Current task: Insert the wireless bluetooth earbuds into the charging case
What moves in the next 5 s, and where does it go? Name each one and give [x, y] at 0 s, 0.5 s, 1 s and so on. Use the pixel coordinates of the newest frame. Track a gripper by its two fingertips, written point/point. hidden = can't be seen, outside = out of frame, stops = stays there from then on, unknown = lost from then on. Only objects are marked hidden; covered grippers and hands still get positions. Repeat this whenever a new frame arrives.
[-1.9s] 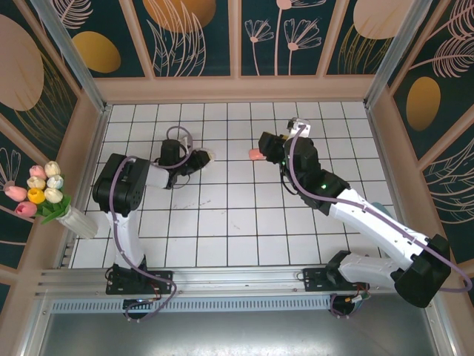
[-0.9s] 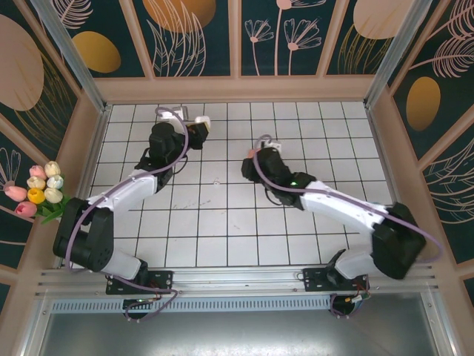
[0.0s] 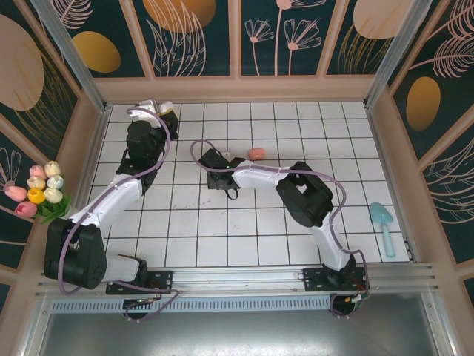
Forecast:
white charging case: [166, 108] [178, 112] [193, 118] [205, 123] stops
robot's left gripper: [165, 111]/[170, 110] [171, 112]/[177, 111] [194, 122]/[199, 122] [204, 127]/[208, 128] stops
robot's right gripper: [214, 181]/[227, 180] [221, 180]/[226, 180] [247, 197]/[253, 197] [250, 200]/[262, 201] [241, 206]/[252, 207] [240, 194]/[253, 194] [245, 199]/[257, 197] [236, 209]/[248, 207] [238, 197]/[252, 195] [238, 203]/[251, 202] [240, 203]/[250, 202]

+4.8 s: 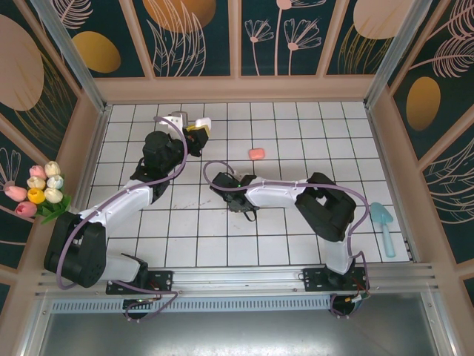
white charging case: [204, 124] [204, 124] [204, 124] [205, 124] [209, 127] [218, 131] [219, 135] [220, 138] stops
robot's left gripper: [201, 126]/[206, 127] [201, 126]/[206, 127] [202, 126]/[206, 127] [202, 126]/[206, 127] [206, 128]/[210, 130] [216, 132]/[220, 136] [223, 131]/[227, 137] [220, 136]/[224, 141] stops
robot's right gripper: [240, 202]/[250, 201] [241, 204]/[251, 203] [242, 204]/[249, 203] [247, 203]/[253, 203] [260, 169]/[265, 170] [269, 111]/[275, 111] [254, 99]/[260, 98] [257, 138]/[262, 138] [264, 191]/[269, 192] [264, 204]/[274, 205] [257, 162]/[272, 165]

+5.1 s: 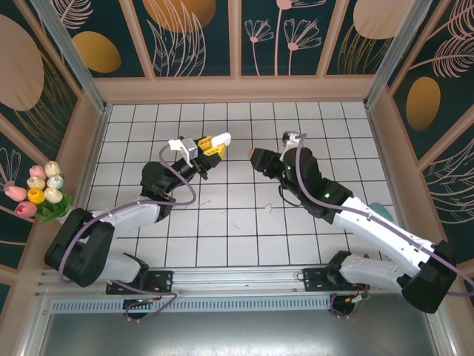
robot's left gripper: [220, 140]/[223, 145] [225, 142]/[229, 147] [228, 142]/[231, 147] [230, 144]/[233, 149] [229, 143]/[232, 148] [224, 139]/[228, 144] stops
robot's right gripper: [255, 152]/[270, 155] [243, 142]/[257, 144] [237, 144]/[252, 145] [235, 129]/[249, 132] [254, 127]/[268, 131] [273, 193]/[289, 194] [267, 208]/[281, 206] [261, 205]/[275, 203] [262, 199]/[276, 199] [265, 200]/[277, 205] [263, 201]/[275, 207]

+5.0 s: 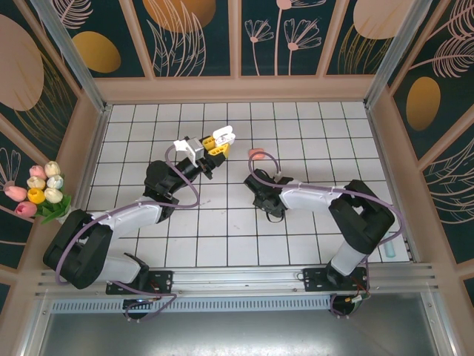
robot's right gripper: [263, 201]/[275, 207] [264, 204]/[271, 206] [257, 203]/[265, 202] [252, 200]/[266, 201] [257, 201]/[269, 208] [260, 203]/[269, 208] [259, 204]/[264, 206] [258, 200]/[266, 201] [253, 195]/[267, 198] [255, 199]/[269, 201] [262, 210]/[276, 211]

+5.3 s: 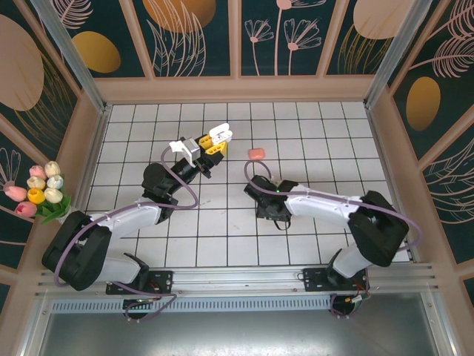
robot's right gripper: [266, 211]/[281, 212] [260, 198]/[276, 197] [259, 206]/[274, 204] [259, 208]/[271, 205] [261, 207]/[271, 204] [260, 207]/[269, 205] [259, 208]/[268, 206] [260, 207]/[267, 206] [265, 205]/[271, 203] [264, 170]/[271, 170] [261, 121]/[269, 120]

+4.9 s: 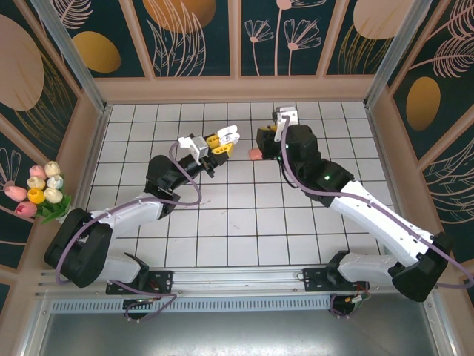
white charging case: [228, 135] [235, 132] [237, 127] [237, 124] stops
white earbud: hidden [261, 105] [258, 101] [254, 107] [251, 113] [249, 113] [249, 111] [248, 114] [247, 118] [244, 121] [242, 122]
robot's left gripper: [228, 138]/[232, 143] [234, 135]/[237, 140] [236, 130]/[239, 136] [237, 127]/[240, 133] stops
robot's right gripper: [262, 129]/[269, 128] [254, 107]/[261, 105] [252, 103]/[258, 101] [248, 111]/[254, 109] [246, 115]/[252, 113] [243, 116]/[249, 114] [244, 114]/[249, 112] [244, 115]/[249, 113] [241, 121]/[246, 119] [239, 123]/[248, 119] [239, 122]/[251, 117]

